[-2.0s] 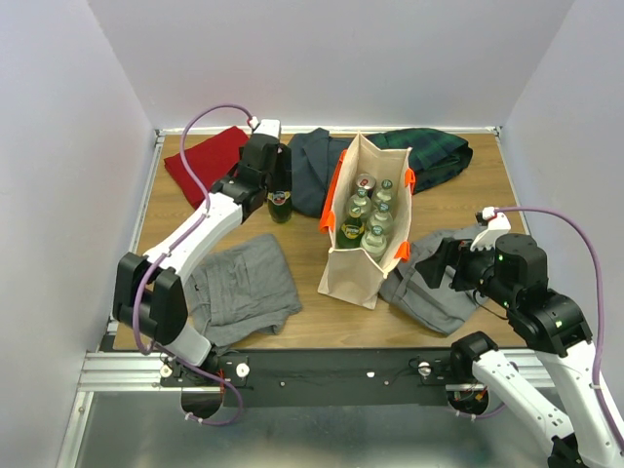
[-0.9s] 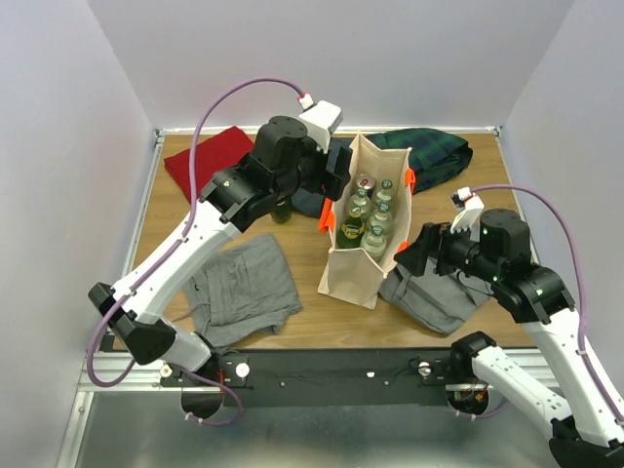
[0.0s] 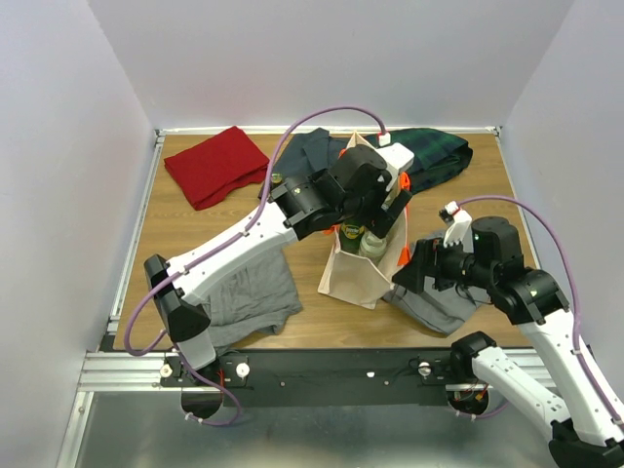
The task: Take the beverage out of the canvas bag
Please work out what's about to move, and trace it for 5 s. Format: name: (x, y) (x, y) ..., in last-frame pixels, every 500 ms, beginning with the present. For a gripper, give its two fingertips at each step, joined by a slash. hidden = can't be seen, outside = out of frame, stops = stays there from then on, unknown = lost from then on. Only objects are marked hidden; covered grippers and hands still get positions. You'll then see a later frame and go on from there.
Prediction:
robot's left gripper: (362, 196)/(392, 220) (362, 207)/(390, 229) (351, 197)/(381, 215) (350, 200)/(374, 213) (349, 207)/(372, 219) (349, 209)/(366, 218) (347, 210)/(364, 218) (349, 208)/(361, 213) stops

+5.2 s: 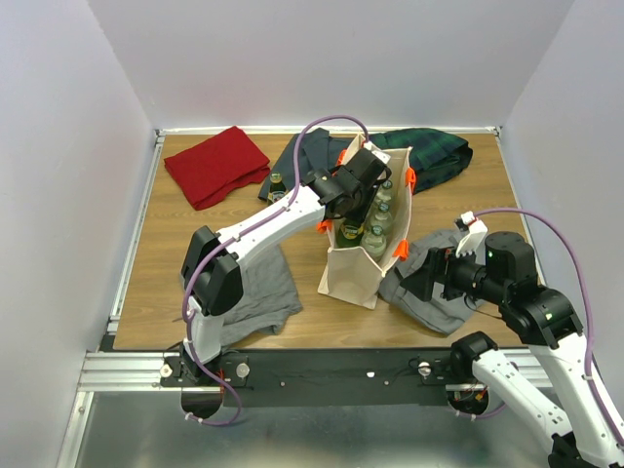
green glass bottle: (352, 228) (352, 228) (350, 225) (352, 220) (353, 215) (348, 213) (344, 207) (341, 199) (329, 188) (306, 185) (298, 195)
robot's left gripper: (350, 209)/(359, 214) (350, 210)/(359, 215) (349, 206)/(359, 211) (352, 198)/(361, 204) (354, 192)/(363, 198) (348, 189)/(358, 195) (344, 179)/(355, 185) (340, 170)/(351, 177) (326, 156)/(338, 162) (305, 144)/(318, 150) (292, 161)/(304, 165)

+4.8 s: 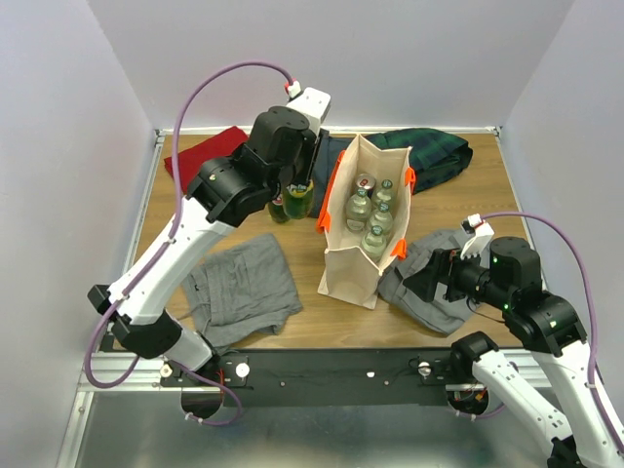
green glass bottle: (298, 190) (296, 202) (304, 205) (309, 207) (308, 209) (305, 208) stops
robot's left gripper: (298, 153)/(310, 158) (295, 171)/(307, 175) (300, 177)/(311, 180) (306, 181)/(316, 184) (304, 182)/(314, 185) (301, 182)/(311, 184) (302, 178)/(312, 180) (300, 178)/(310, 180) (298, 177)/(310, 180) (294, 171)/(310, 175) (278, 138)/(314, 147)

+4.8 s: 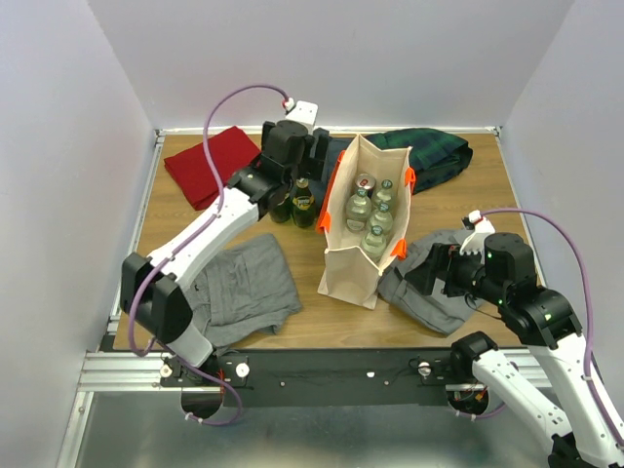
robot's left gripper: (280, 150)/(314, 159) (276, 123)/(315, 133) (282, 138)/(319, 150) (304, 152)/(336, 169) (312, 147)/(343, 163) (316, 150)/(340, 164) (306, 168)/(336, 180) (320, 176)/(350, 194) (346, 176)/(373, 197) (366, 194)/(390, 216) (366, 222)/(388, 240)
robot's right gripper: (406, 275)/(435, 273) (406, 269)/(436, 270) (409, 242)/(439, 245) (410, 231)/(441, 237) (404, 226)/(435, 235) (422, 214)/(451, 224) (409, 221)/(441, 231) (400, 236)/(431, 245) (396, 258)/(425, 263) (393, 267)/(421, 270) (393, 269)/(421, 270)

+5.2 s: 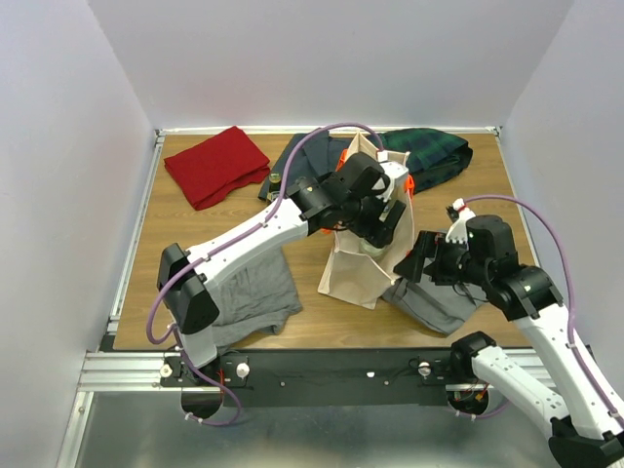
robot's left gripper: (367, 223)/(391, 241) (364, 222)/(391, 238) (362, 219)/(391, 234) (364, 220)/(392, 234) (363, 222)/(388, 236) (365, 225)/(385, 236) (369, 228)/(382, 235) (371, 228)/(380, 233) (372, 228)/(380, 233) (369, 230)/(378, 236) (365, 232)/(374, 237)

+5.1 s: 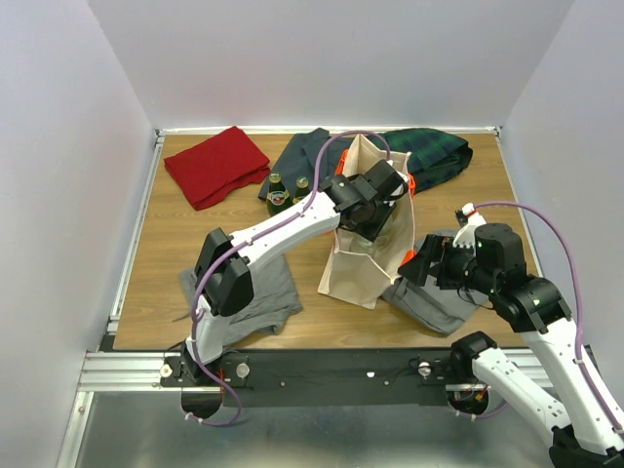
clear glass bottle: (366, 242) (367, 236) (367, 232) (363, 232) (358, 233) (358, 231) (356, 229) (354, 220) (351, 210) (337, 196) (328, 188)
robot's left gripper: (365, 231)/(373, 237) (366, 225)/(375, 231) (369, 216)/(378, 222) (365, 214)/(374, 220) (361, 220)/(369, 227) (362, 217)/(370, 225) (361, 214)/(369, 221) (356, 202)/(365, 209) (349, 184)/(359, 192) (334, 164)/(345, 171) (312, 164)/(324, 170)

